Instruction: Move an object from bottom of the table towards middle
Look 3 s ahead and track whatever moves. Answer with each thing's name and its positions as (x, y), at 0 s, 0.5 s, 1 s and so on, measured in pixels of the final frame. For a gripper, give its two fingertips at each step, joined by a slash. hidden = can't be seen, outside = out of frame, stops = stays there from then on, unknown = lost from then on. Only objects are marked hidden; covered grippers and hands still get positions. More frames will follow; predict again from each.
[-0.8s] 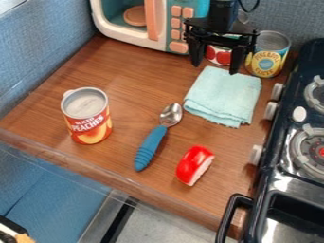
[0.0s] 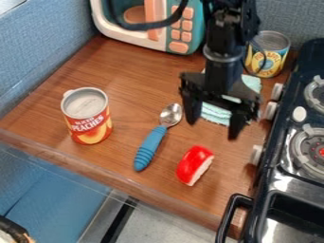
red and white toy sushi: (195, 165) (193, 165) (191, 164) (180, 134) (169, 103) (158, 78) (146, 77)
black robot gripper: (191, 124)/(232, 140) (176, 143)/(214, 162) (161, 162)/(197, 185) (156, 137)/(187, 154) (150, 112)/(177, 123) (143, 91)/(166, 97) (134, 88)/(156, 93)

